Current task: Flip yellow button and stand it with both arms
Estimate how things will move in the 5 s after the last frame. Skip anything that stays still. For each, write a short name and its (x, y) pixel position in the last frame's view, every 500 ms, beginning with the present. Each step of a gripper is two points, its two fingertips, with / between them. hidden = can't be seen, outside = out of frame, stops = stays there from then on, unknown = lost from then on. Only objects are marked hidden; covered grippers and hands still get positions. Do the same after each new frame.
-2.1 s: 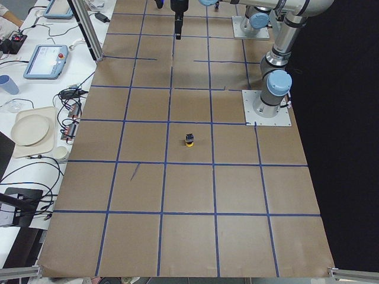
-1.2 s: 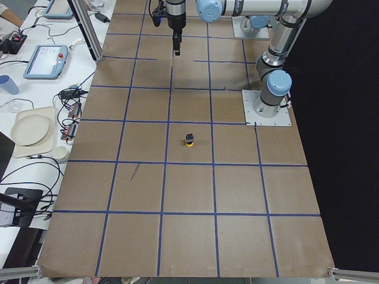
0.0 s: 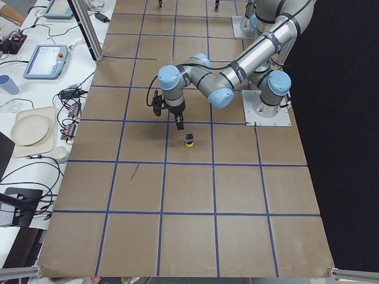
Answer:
yellow button with black body: (189, 140) (189, 140) (189, 140) (188, 140) (187, 139) (180, 120) (174, 102) hidden hidden hidden hidden
robot's left gripper: (182, 129)/(180, 113) (189, 141)/(187, 126) (193, 143)/(190, 129) (193, 142)/(191, 132) (191, 140)/(190, 135) (181, 125)/(181, 119) (174, 76)/(175, 69) (176, 19)/(177, 12) outside outside outside

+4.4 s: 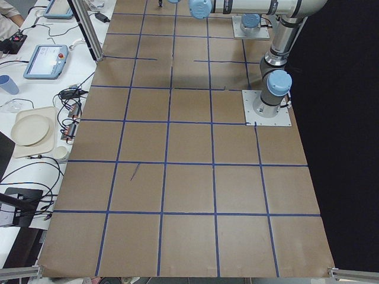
robot's left gripper: outside outside outside outside outside outside outside outside outside outside (171, 15)/outside

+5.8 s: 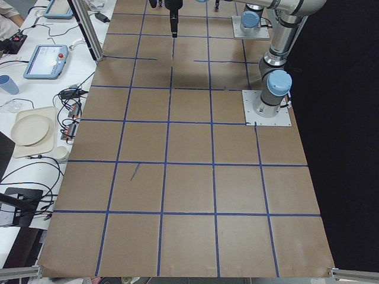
robot's left gripper: (175, 38)/(175, 25) (174, 45)/(174, 33) (173, 48)/(173, 37) (172, 48)/(173, 37) (170, 49)/(172, 38) (168, 48)/(170, 36) (169, 43)/(172, 32) (175, 41)/(178, 29) (177, 42)/(180, 30) (177, 39)/(180, 27) (177, 39)/(180, 27)
robot's right gripper: outside outside outside outside outside outside outside outside (193, 0)/outside outside outside

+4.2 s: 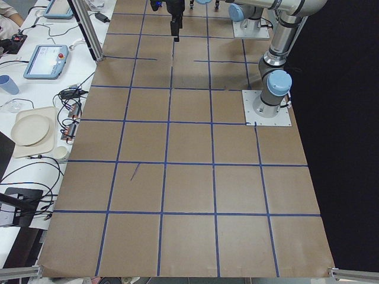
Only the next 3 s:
robot's right gripper: (193, 0)/outside outside outside outside outside outside outside

